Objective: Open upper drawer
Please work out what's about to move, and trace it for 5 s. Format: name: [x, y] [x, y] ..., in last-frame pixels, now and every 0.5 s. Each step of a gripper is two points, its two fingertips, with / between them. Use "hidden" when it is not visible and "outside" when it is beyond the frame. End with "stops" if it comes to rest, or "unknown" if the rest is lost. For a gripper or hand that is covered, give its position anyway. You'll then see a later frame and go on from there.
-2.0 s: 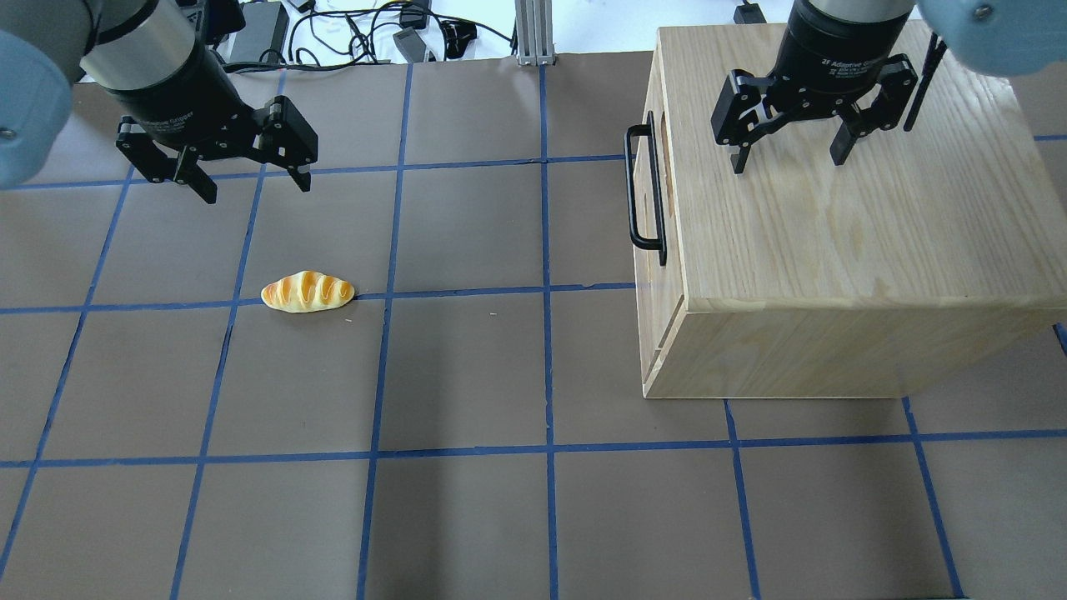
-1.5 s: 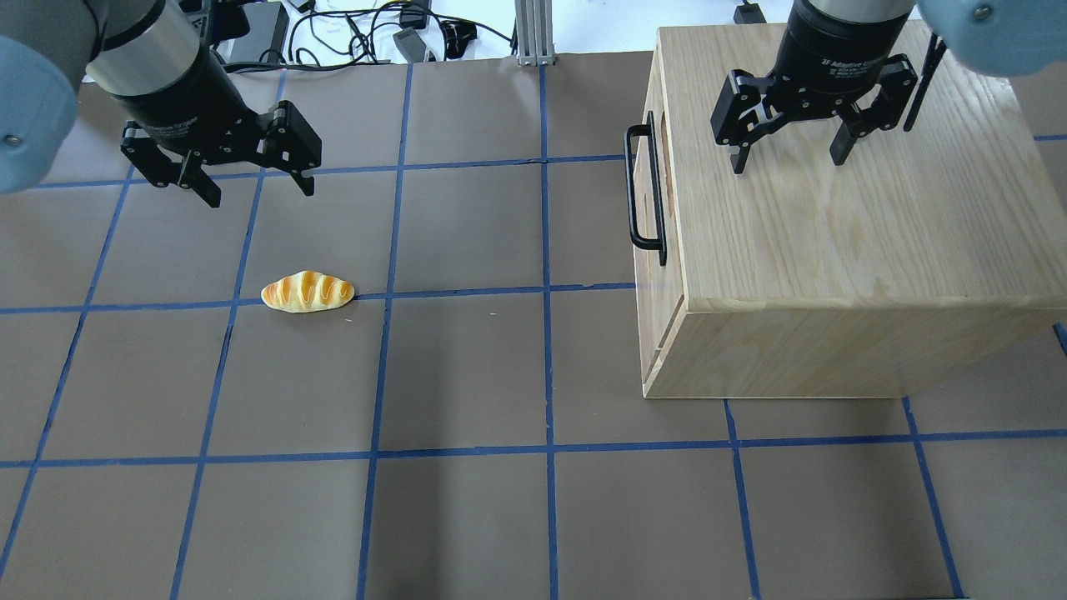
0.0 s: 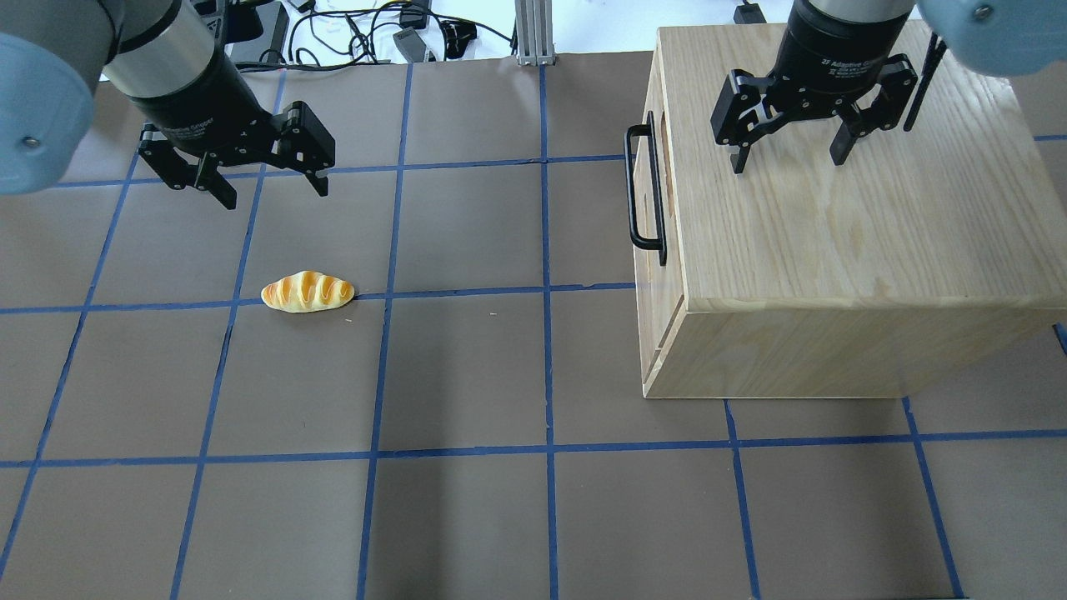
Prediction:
robot's left gripper: [237, 201]/[321, 189] [308, 196]/[385, 177] [413, 171]/[487, 146] [515, 179]/[586, 148] [557, 192]/[627, 162] [567, 202]/[637, 176] [576, 212]/[646, 189] [579, 210]/[648, 187] [577, 209]/[647, 186] [576, 214]/[645, 192] [566, 210]/[635, 191]

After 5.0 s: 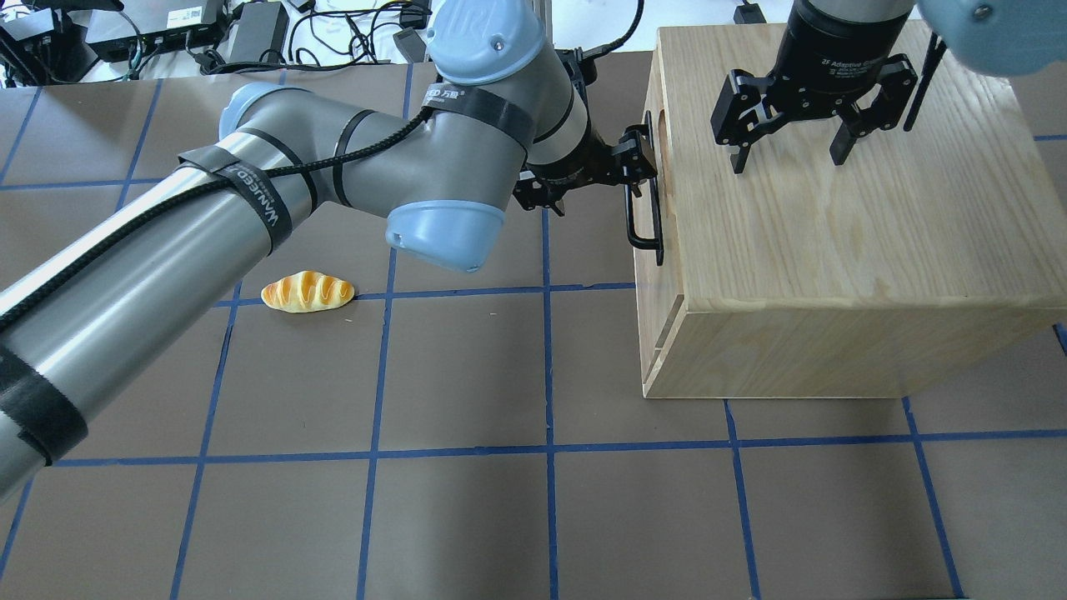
upper wooden drawer with black handle: [804, 193] [794, 193] [778, 193] [758, 193] [744, 193] [728, 193] [712, 193] [693, 192] [679, 192] [668, 191] [662, 191]
robot's left gripper: [564, 209]/[634, 191] [555, 202]/[624, 186] [541, 194]/[609, 176] [520, 184]/[587, 165] [508, 180]/[575, 162] [492, 174]/[558, 157] [478, 170]/[544, 153] [461, 165]/[527, 148] [447, 162]/[512, 145] [435, 158]/[501, 141] [432, 157]/[497, 140]

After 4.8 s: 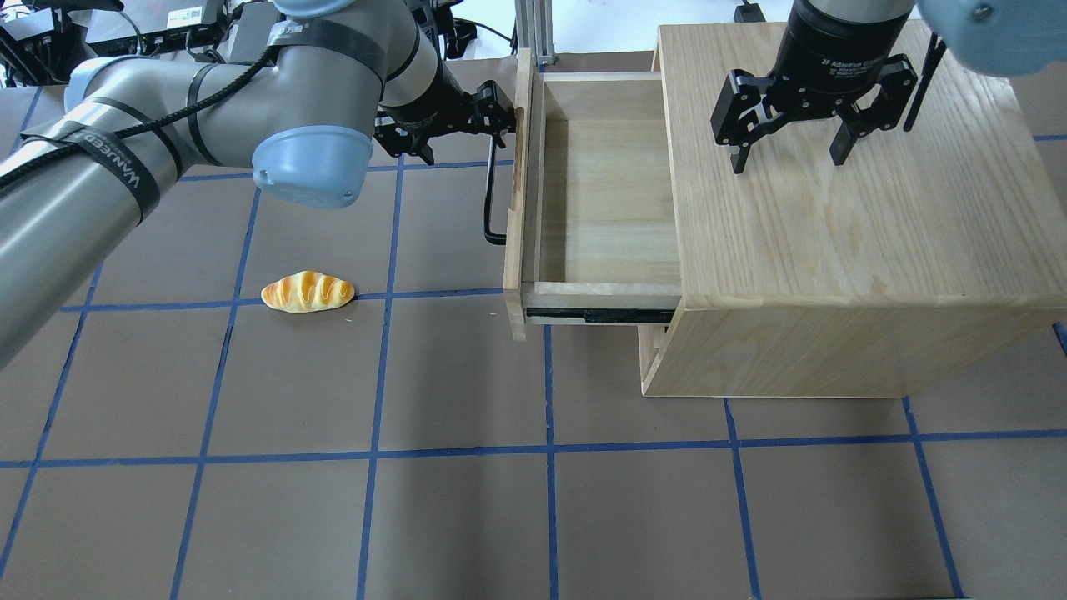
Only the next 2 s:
robot's left gripper: [433, 157]/[499, 141] [430, 156]/[495, 140] [407, 151]/[480, 133] [299, 136]/[379, 121] [207, 147]/[290, 131]

